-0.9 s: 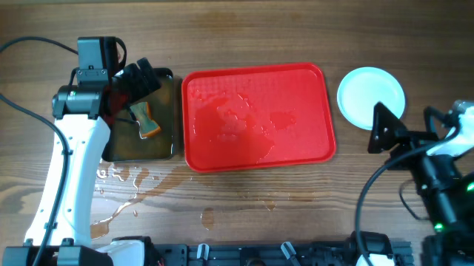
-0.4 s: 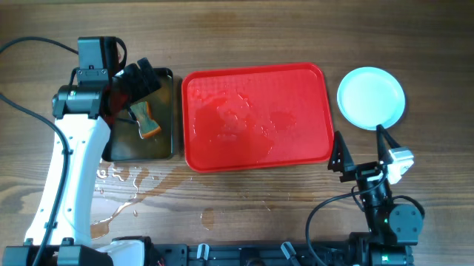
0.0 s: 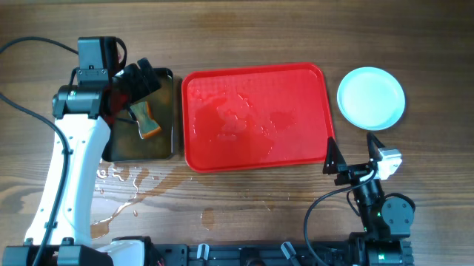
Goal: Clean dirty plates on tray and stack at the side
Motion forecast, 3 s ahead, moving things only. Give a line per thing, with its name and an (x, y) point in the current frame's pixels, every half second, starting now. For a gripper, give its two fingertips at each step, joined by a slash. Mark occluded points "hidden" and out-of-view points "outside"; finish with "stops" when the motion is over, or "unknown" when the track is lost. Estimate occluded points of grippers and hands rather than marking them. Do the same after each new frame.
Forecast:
robot's left gripper: (117, 93)/(153, 75) (117, 93)/(153, 75) (85, 92)/(127, 73) (80, 106)/(123, 95) (110, 129)/(156, 132) (125, 139)/(166, 143) (125, 139)/(166, 143)

